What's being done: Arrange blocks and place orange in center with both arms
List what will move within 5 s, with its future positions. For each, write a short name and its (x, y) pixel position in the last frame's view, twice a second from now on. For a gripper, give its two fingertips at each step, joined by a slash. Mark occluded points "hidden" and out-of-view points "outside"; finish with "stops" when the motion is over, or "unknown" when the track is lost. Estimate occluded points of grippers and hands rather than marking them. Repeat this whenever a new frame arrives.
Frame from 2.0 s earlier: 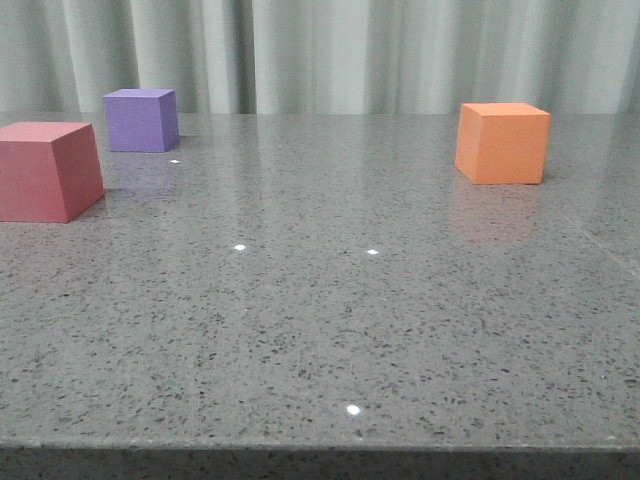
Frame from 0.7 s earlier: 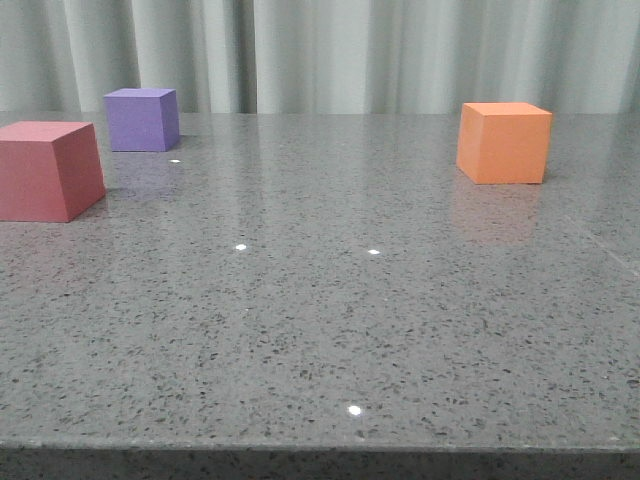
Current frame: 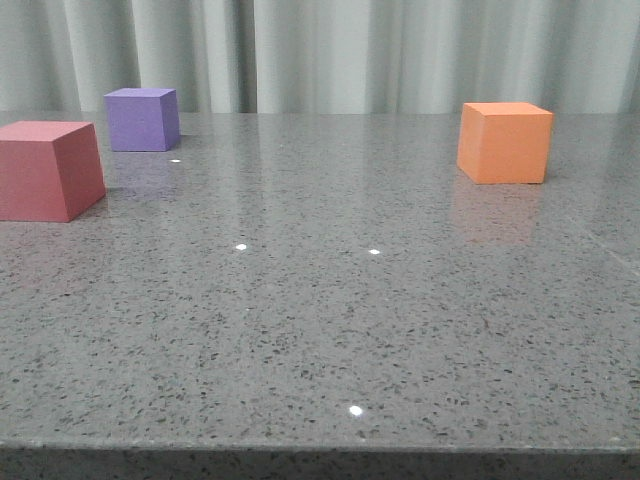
orange block: (503, 142) (503, 142) (503, 142) (503, 142) (503, 142) (503, 142) (432, 75) (323, 72) (270, 115) (264, 133) (262, 138)
robot's right gripper: outside outside (521, 34)/(594, 39) (489, 69)/(555, 72) (475, 131)/(537, 132) (477, 137)/(530, 138) (432, 77)/(483, 82) (291, 50)/(346, 58) (248, 109)/(300, 116) (248, 127)/(299, 134) (244, 105)/(309, 114)

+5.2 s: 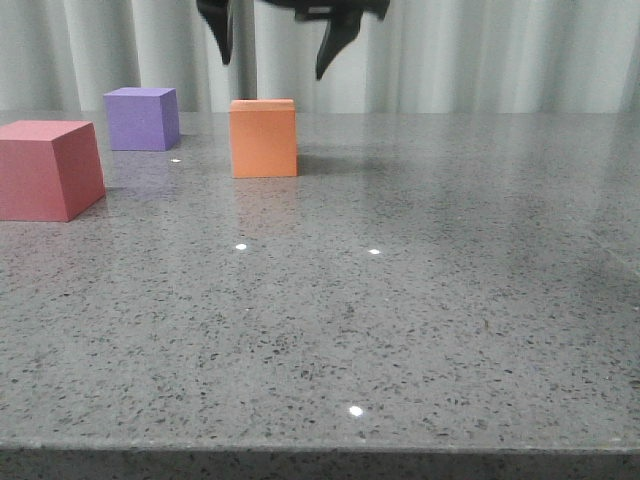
robot's right gripper: (244, 55)/(312, 68) outside outside outside outside outside outside stops

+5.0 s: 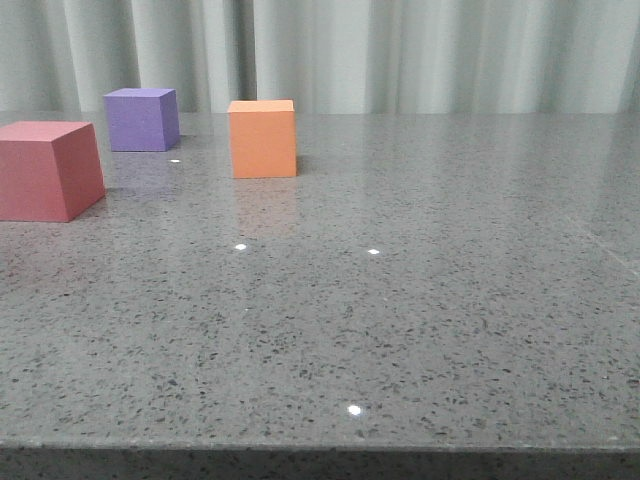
orange block: (262, 138) (262, 138) (262, 138) (262, 138) (262, 138) (262, 138) (222, 70) (168, 9) (101, 44) (95, 86) (104, 129)
robot's left gripper: outside outside (217, 17)/outside (231, 73)/(300, 68) (232, 82)/(300, 79) (239, 119)/(298, 119) (231, 88)/(277, 89) outside (51, 9)/(99, 8) (83, 103)/(126, 104) (76, 119)/(133, 120)

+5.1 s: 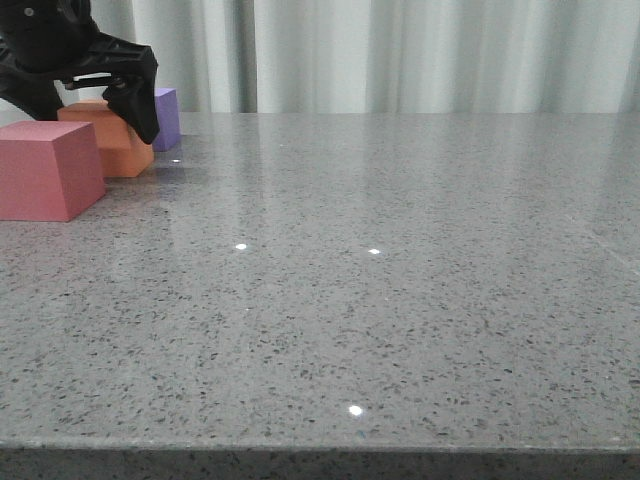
robot's left gripper: (72, 119)/(137, 121) (40, 12)/(113, 11) outside outside outside outside outside outside outside stops

